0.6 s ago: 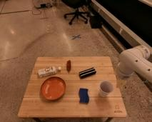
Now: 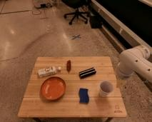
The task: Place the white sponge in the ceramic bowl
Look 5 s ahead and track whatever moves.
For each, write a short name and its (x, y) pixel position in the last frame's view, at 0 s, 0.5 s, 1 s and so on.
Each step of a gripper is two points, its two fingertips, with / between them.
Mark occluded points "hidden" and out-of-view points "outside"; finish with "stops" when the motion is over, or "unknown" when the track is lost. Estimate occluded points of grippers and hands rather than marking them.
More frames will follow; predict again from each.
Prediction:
robot's right gripper: (117, 87)/(113, 73) (117, 87)/(113, 73) (117, 87)/(113, 73) (108, 84)/(103, 70) (94, 86)/(85, 74) (91, 90)/(80, 81) (90, 92)/(78, 86) (91, 92)/(78, 88) (90, 91)/(77, 89) (90, 92)/(77, 89) (87, 92)/(79, 91)

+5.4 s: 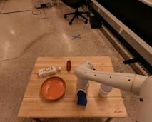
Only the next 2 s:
blue sponge: (82, 98) (72, 95) (62, 93) (53, 90) (51, 88)
robot's right gripper: (82, 93)/(81, 93) (72, 91)/(71, 90) (64, 89)/(60, 88) (60, 87)/(46, 84) (58, 84)/(42, 81)

